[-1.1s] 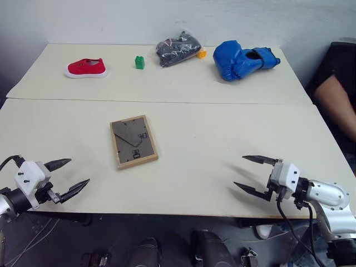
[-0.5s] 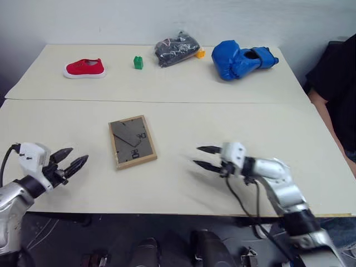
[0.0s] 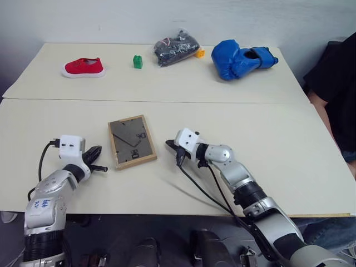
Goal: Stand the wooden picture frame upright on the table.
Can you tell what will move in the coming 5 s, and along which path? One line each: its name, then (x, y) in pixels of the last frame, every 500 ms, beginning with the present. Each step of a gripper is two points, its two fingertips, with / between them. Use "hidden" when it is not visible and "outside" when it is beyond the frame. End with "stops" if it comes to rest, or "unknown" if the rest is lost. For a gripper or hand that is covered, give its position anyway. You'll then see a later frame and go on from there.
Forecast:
wooden picture frame: (133, 141) (144, 145) (156, 149) (159, 150) (159, 149) (158, 148) (152, 132) (165, 139) (165, 145) (163, 140) (163, 134)
left gripper: (101, 146)/(102, 148) (117, 151)/(117, 153) (134, 158)/(134, 160) (135, 155)/(134, 156) (150, 156)/(142, 162) (162, 161)/(157, 166) (156, 152)/(153, 156) (167, 161)/(164, 165) (168, 164)/(164, 168) (166, 156)/(161, 161) (166, 145)/(160, 151)
right gripper: (166, 141)/(165, 143) (173, 154)/(173, 155) (186, 167)/(186, 169) (189, 161)/(189, 162) (180, 159)/(180, 161) (178, 162)/(178, 164) (191, 125)/(187, 140) (154, 100)/(148, 129) (156, 117)/(157, 152) (173, 116)/(174, 151) (187, 109)/(185, 138)

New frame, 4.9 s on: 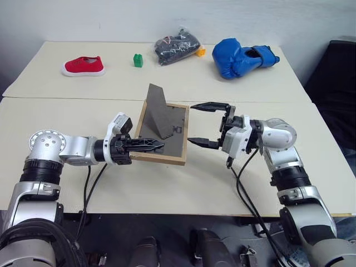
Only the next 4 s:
wooden picture frame: (162, 132) (168, 140) (171, 137) (161, 137) (187, 127) (203, 100) (210, 107) (215, 108) (222, 109)
left gripper: (165, 144)/(159, 150) (170, 151)/(164, 156) (175, 144)/(167, 151) (148, 145)/(143, 155) (120, 133)/(122, 147) (122, 132)/(129, 153) (135, 145)/(142, 171) (134, 141)/(142, 167) (133, 140)/(140, 166)
right gripper: (190, 107)/(187, 139) (175, 117)/(177, 135) (179, 121)/(181, 132) (172, 121)/(174, 133) (197, 119)/(196, 130) (209, 110)/(202, 117) (213, 116)/(205, 121) (216, 119)/(208, 123) (221, 126)/(211, 133)

